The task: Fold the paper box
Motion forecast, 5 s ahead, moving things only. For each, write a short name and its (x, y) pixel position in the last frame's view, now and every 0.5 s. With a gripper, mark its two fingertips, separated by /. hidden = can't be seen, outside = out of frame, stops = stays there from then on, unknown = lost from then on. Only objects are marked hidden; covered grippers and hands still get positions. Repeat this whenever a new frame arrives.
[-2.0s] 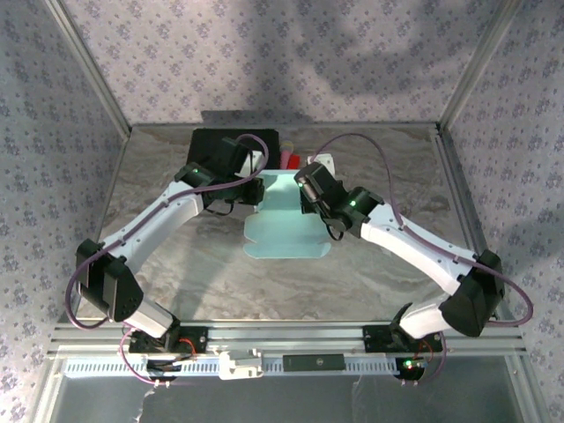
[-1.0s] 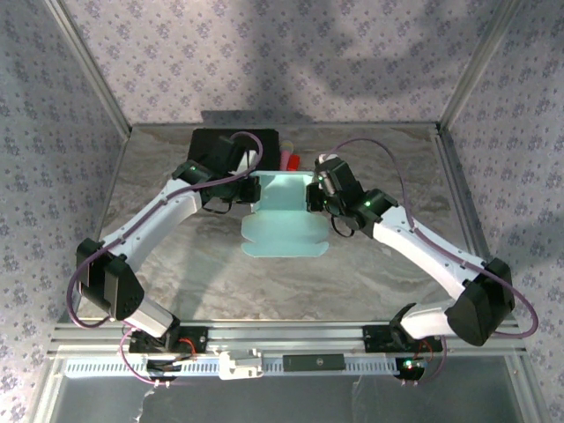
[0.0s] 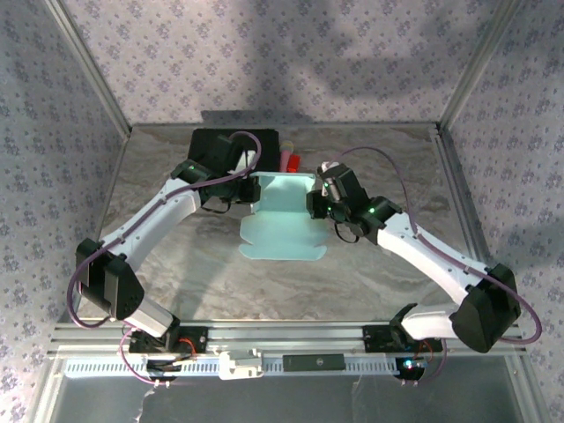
mint green paper box: (283, 218) (285, 218) (284, 218) (285, 218) (285, 218) (287, 211) (291, 211) (294, 211) (296, 211) stops
robot's left gripper: (256, 195)/(258, 195) (256, 195)/(258, 195) (255, 195)/(257, 195) (255, 195)/(257, 195) (255, 195)/(256, 195) (257, 192)/(259, 192) (260, 191)/(262, 191) (264, 192)/(266, 192) (266, 189)/(268, 189) (267, 188)/(269, 188) (272, 190)/(274, 190)
robot's right gripper: (309, 200)/(314, 200) (312, 200)/(313, 200) (310, 199)/(310, 199) (308, 200)/(311, 200) (307, 208)/(312, 208) (312, 200)/(313, 200) (316, 197)/(317, 197) (320, 196)/(324, 196) (318, 191)/(327, 190) (316, 188)/(332, 188) (321, 178)/(333, 178)

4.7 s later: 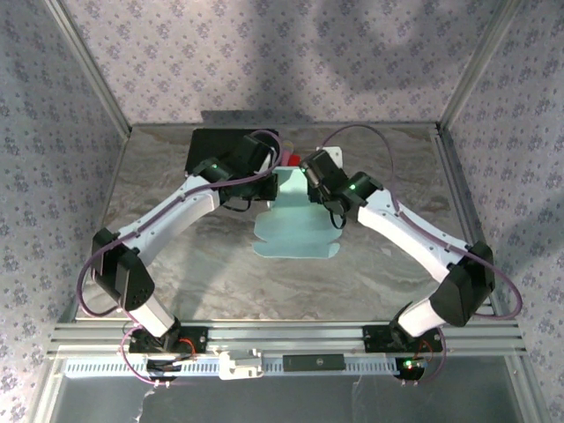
robot's left gripper: (271, 191)/(273, 191) (272, 190)/(274, 190) (274, 190)/(276, 190) (275, 190)/(277, 190) (271, 186)/(281, 187) (257, 185)/(264, 186) (266, 183)/(270, 184) (272, 183)/(276, 183) (274, 185)/(278, 186) (278, 186)/(279, 186) (279, 185)/(281, 185)
robot's right gripper: (317, 185)/(333, 185) (323, 177)/(331, 177) (333, 177)/(335, 177) (332, 178)/(334, 178) (333, 182)/(335, 182) (333, 185)/(335, 185) stops

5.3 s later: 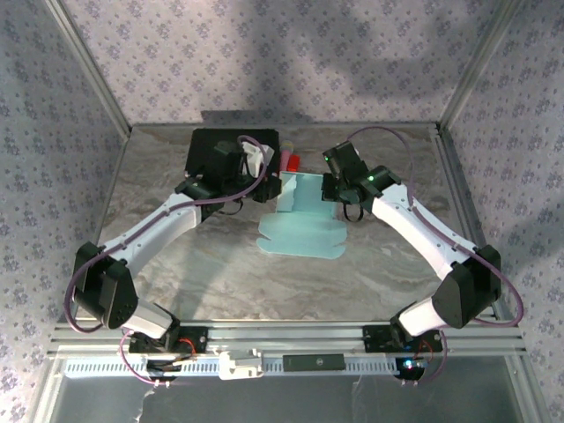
robot's left gripper: (280, 185)/(283, 186) (281, 185)/(284, 186) (281, 187)/(286, 189) (281, 187)/(289, 190) (277, 187)/(287, 191) (256, 189)/(266, 190) (258, 194)/(263, 193) (246, 187)/(249, 185) (264, 195)/(266, 194) (271, 196)/(274, 196) (274, 197)/(279, 198)

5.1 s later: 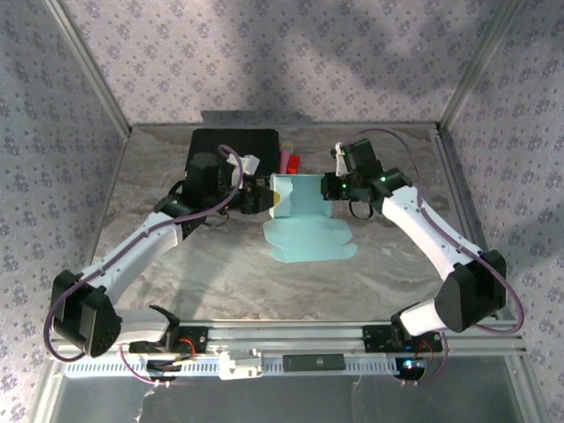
mint green paper box: (307, 219) (308, 222) (304, 223) (299, 224) (299, 224) (300, 223) (297, 222) (297, 221) (297, 219) stops
robot's left gripper: (273, 198)/(279, 198) (274, 201)/(280, 202) (276, 201)/(281, 202) (272, 203)/(277, 205) (273, 202)/(277, 204) (275, 199)/(277, 200) (268, 196)/(276, 199) (263, 194)/(272, 198) (260, 195)/(271, 199) (257, 192)/(270, 196) (261, 195)/(272, 199)

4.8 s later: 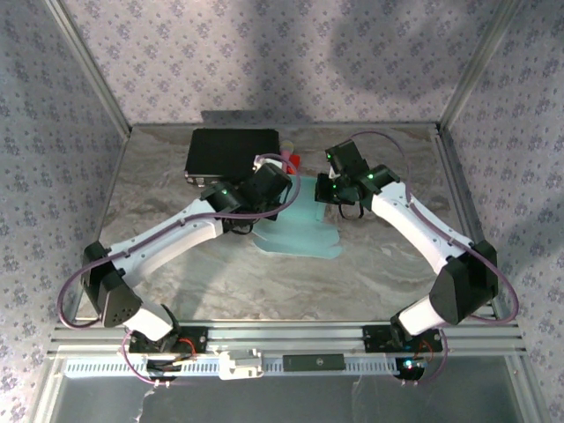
mint green paper box: (295, 219) (292, 215) (284, 219) (283, 225) (282, 224) (283, 223) (284, 222) (285, 221) (286, 220) (289, 216) (302, 215)
robot's left gripper: (259, 194)/(271, 198) (264, 195)/(265, 195) (259, 194)/(261, 194) (256, 187)/(266, 190) (260, 186)/(261, 186) (263, 182)/(266, 183) (263, 182)/(266, 183) (264, 183)/(265, 183) (263, 181)/(265, 182) (259, 183)/(275, 187) (240, 178)/(253, 177)
robot's right gripper: (319, 193)/(321, 193) (319, 193)/(321, 193) (315, 195)/(317, 195) (311, 199)/(313, 199) (312, 199)/(314, 199) (315, 198)/(317, 198) (315, 198)/(317, 199) (316, 198)/(318, 198) (315, 197)/(317, 198) (318, 199)/(320, 200) (332, 215)/(334, 216)

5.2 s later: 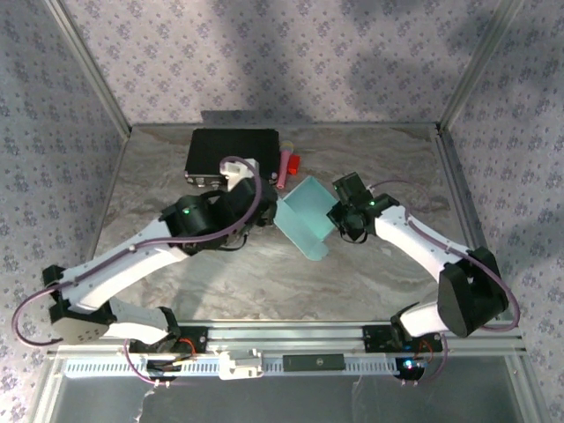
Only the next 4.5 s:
mint green paper box: (308, 215) (316, 212) (320, 211) (322, 210) (320, 212) (321, 213) (320, 215) (318, 216) (309, 218) (301, 214)
robot's left gripper: (252, 199)/(268, 197) (262, 214)/(281, 212) (271, 222)/(291, 220) (287, 219)/(307, 217) (282, 222)/(301, 219) (290, 223)/(305, 220) (281, 221)/(315, 214) (301, 221)/(304, 221) (293, 219)/(294, 219) (290, 207)/(291, 207)
robot's right gripper: (337, 222)/(338, 223) (344, 227)/(345, 228) (345, 228)/(346, 229) (342, 229)/(343, 230) (342, 229)/(343, 231) (340, 230)/(340, 232) (340, 232)/(341, 234) (340, 232)/(340, 234) (331, 222)/(343, 241) (350, 188)/(367, 196)

